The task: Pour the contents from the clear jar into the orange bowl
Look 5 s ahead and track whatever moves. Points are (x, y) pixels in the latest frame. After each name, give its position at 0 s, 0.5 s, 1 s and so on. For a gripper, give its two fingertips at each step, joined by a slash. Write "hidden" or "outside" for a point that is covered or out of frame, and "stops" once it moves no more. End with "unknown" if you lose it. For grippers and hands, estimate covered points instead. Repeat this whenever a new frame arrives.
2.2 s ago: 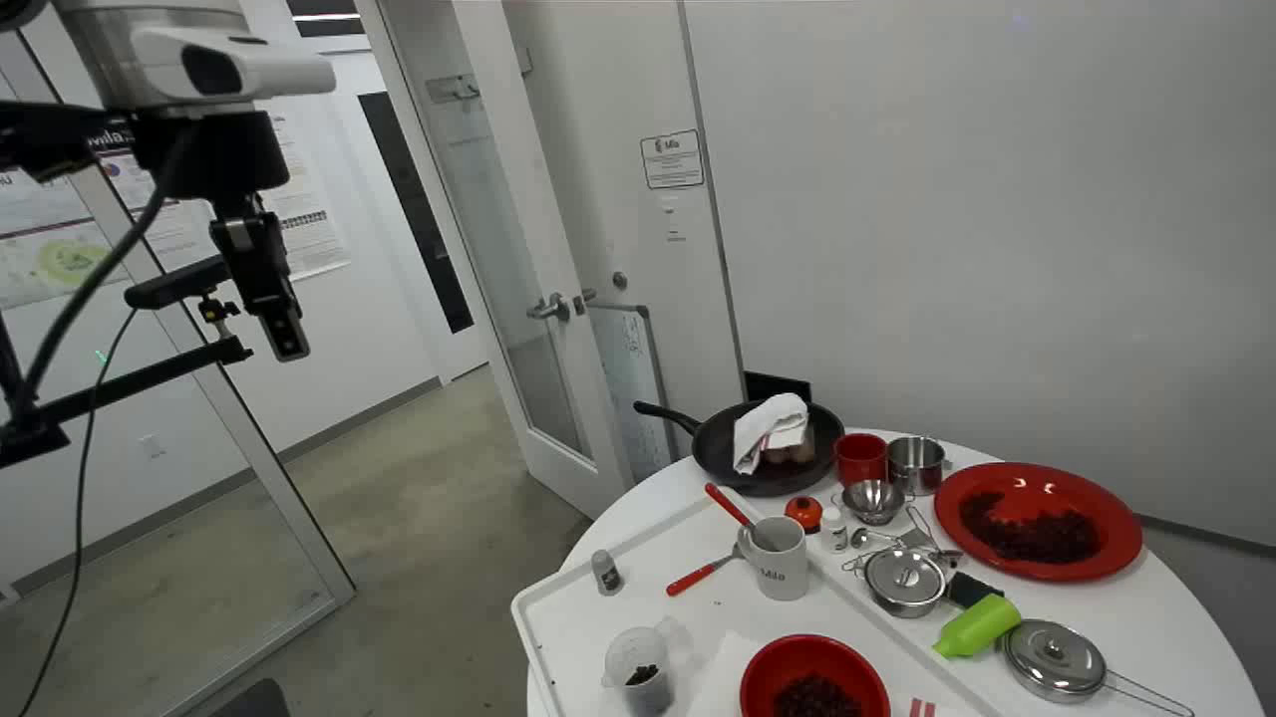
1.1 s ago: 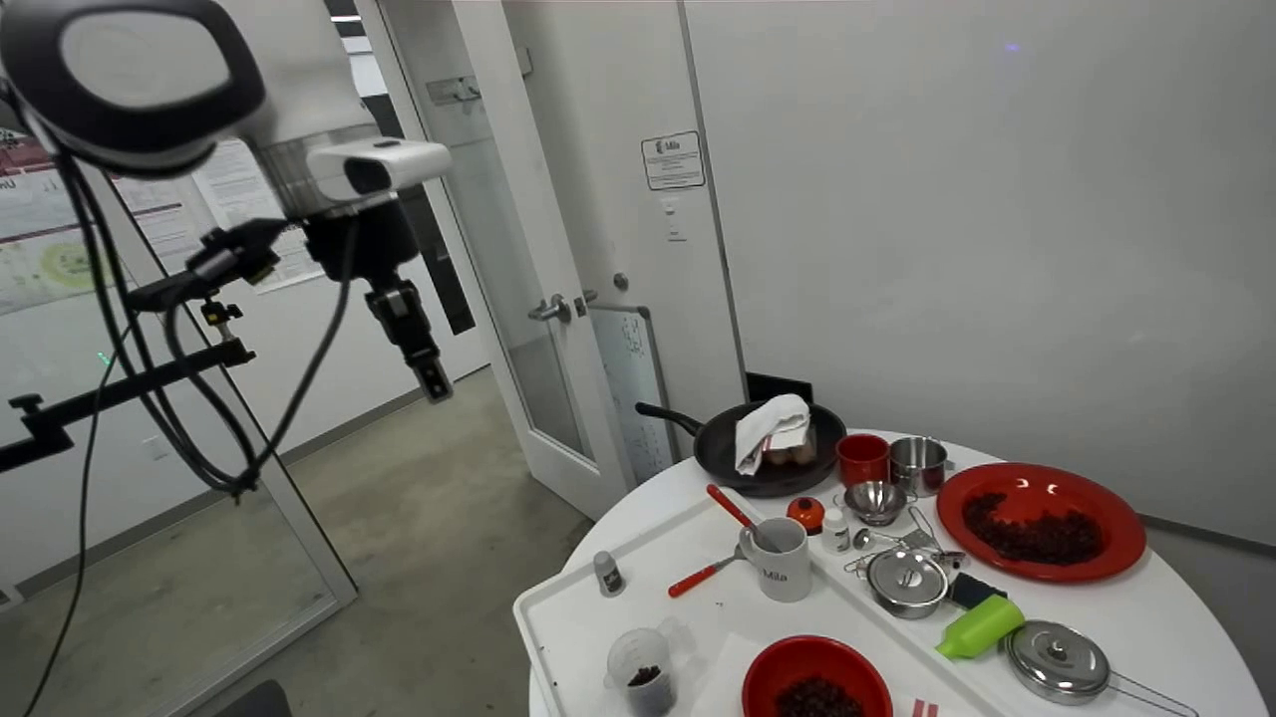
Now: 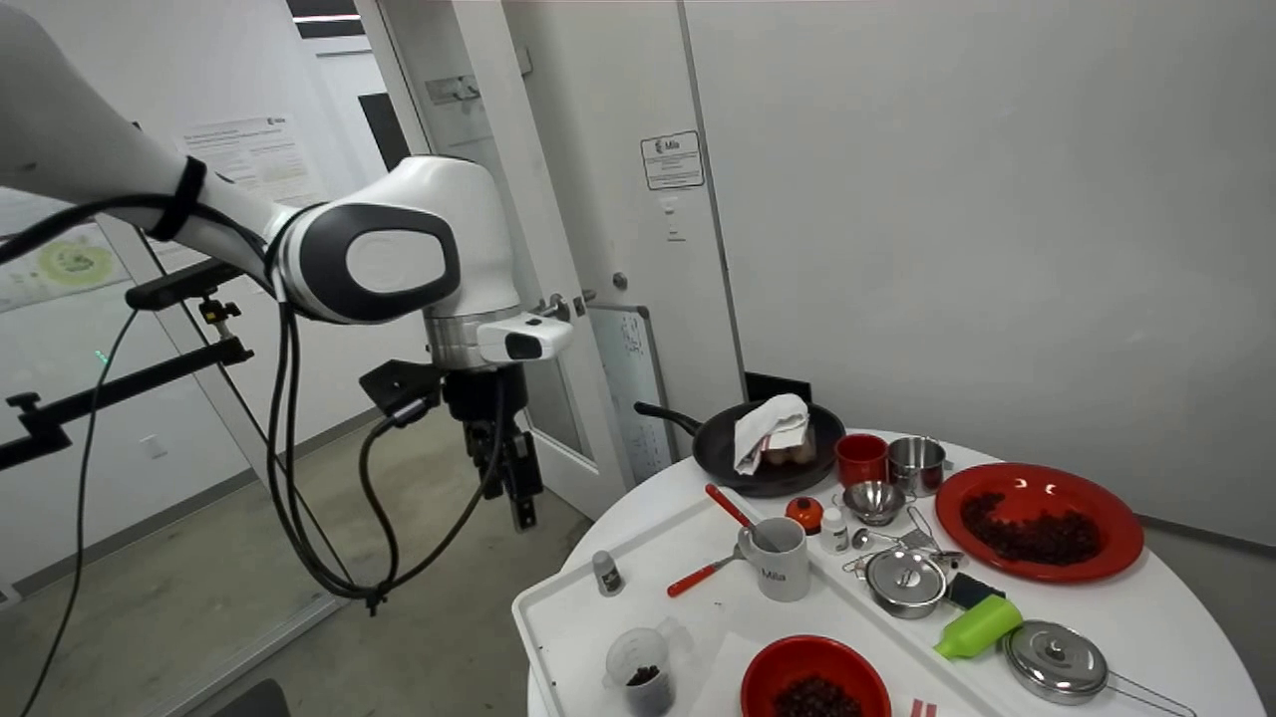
gripper: (529, 528)/(499, 498) (529, 529)/(494, 498) (573, 585)/(537, 551) (659, 583)/(625, 555) (681, 626)/(651, 597) (689, 650)/(659, 620) (680, 643)/(646, 612) (682, 644)/(646, 613) (678, 645)/(647, 618) (666, 647)/(655, 638) (667, 647)/(656, 638)

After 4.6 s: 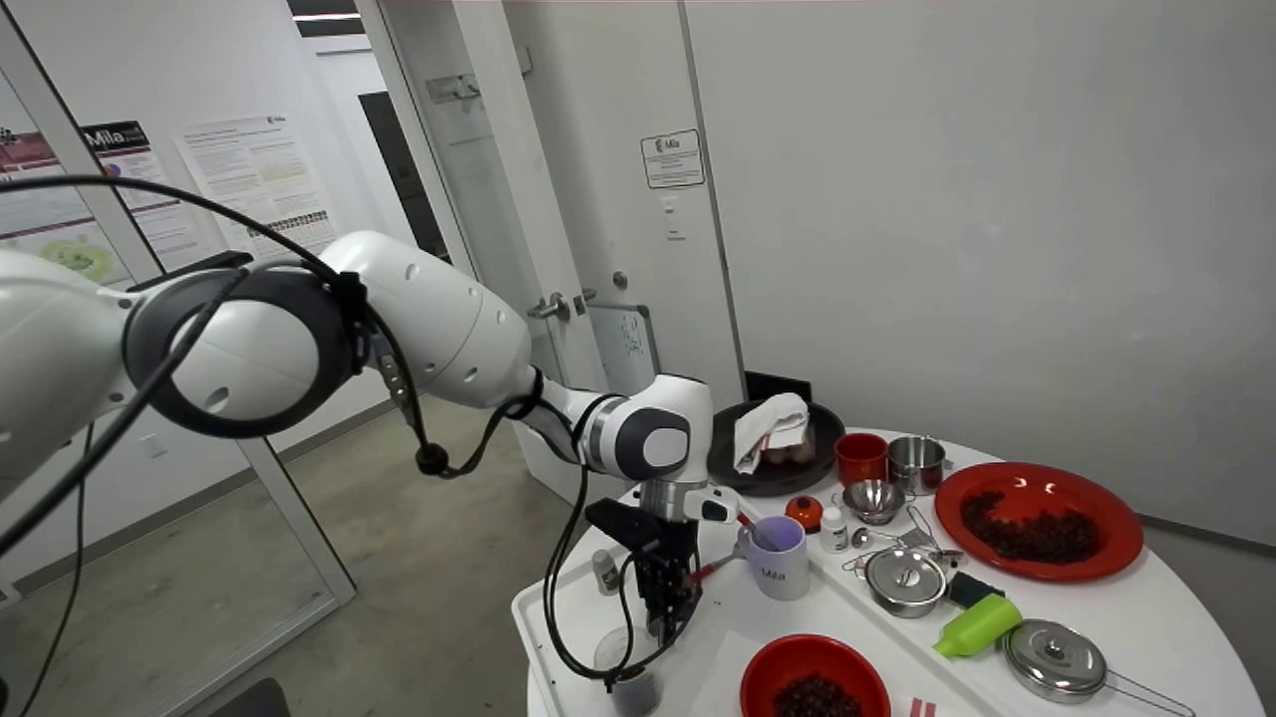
clear plastic measuring jar: (632, 669) (633, 668) (644, 651) (658, 635) (672, 619) (693, 612) (739, 645) (788, 674) (829, 659) (826, 607) (789, 583)
small dark beans: (636, 689) (637, 688) (648, 673) (664, 658) (681, 642) (704, 637) (755, 676) (807, 709) (849, 688) (848, 631) (810, 608)
gripper: (666, 648)/(656, 638) (668, 646)/(657, 637) (683, 628)/(672, 618) (676, 598)/(667, 587) (715, 600)/(708, 586) (728, 597)/(729, 581) (755, 619)/(760, 602) (841, 701)/(850, 678) (916, 711)/(927, 686) (838, 581)/(851, 566) (788, 549)/(802, 538)

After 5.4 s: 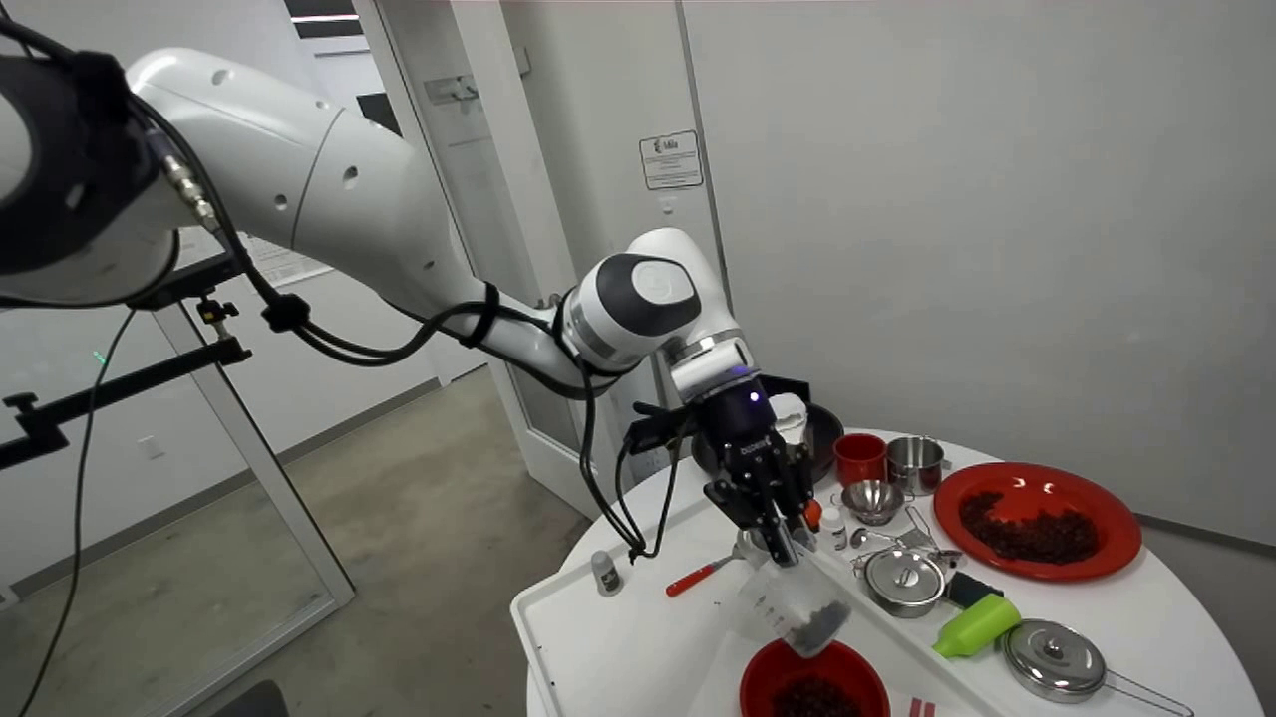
clear plastic measuring jar: (797, 603) (796, 621) (794, 639) (813, 616) (836, 593) (840, 592) (833, 601) (836, 589) (839, 577) (838, 569) (835, 562)
small dark beans: (817, 629) (816, 650) (815, 671) (835, 645) (855, 622) (856, 621) (847, 629) (844, 617) (847, 607) (830, 609) (812, 656)
gripper: (795, 562)/(812, 551) (795, 578)/(815, 568) (780, 587)/(802, 577) (791, 566)/(812, 556) (817, 536)/(837, 525) (811, 540)/(830, 530) (804, 549)/(823, 540) (804, 536)/(823, 526) (804, 523)/(823, 514) (801, 515)/(821, 507) (797, 506)/(817, 497)

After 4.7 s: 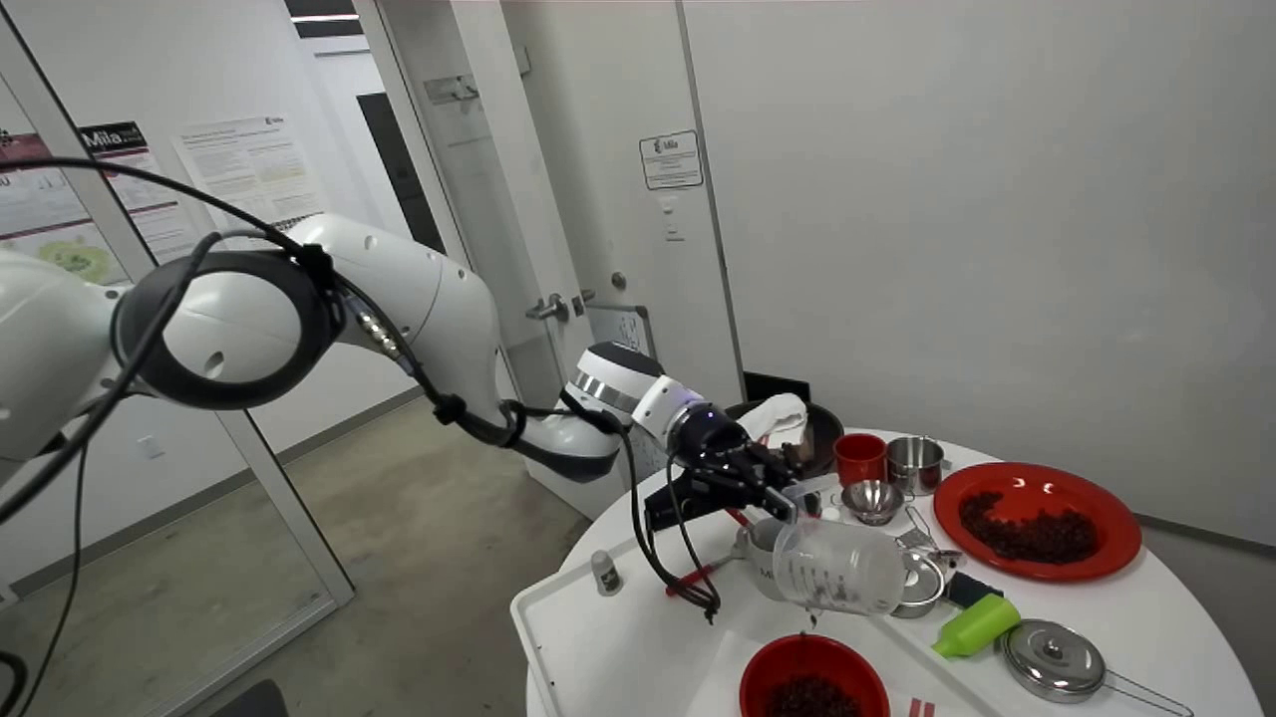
clear plastic measuring jar: (837, 564) (834, 560) (823, 601) (797, 603) (748, 591) (697, 578) (647, 578) (596, 619) (571, 650) (584, 668) (592, 679)
small dark beans: (815, 613) (810, 694) stops
gripper: (799, 509)/(819, 501) (795, 507)/(815, 499) (802, 548)/(816, 542) (790, 559)/(799, 554) (751, 522)/(755, 519) (711, 518)/(710, 514) (673, 545)/(667, 538) (635, 582)/(626, 574) (587, 643)/(572, 629) (592, 658)/(561, 626) unknown

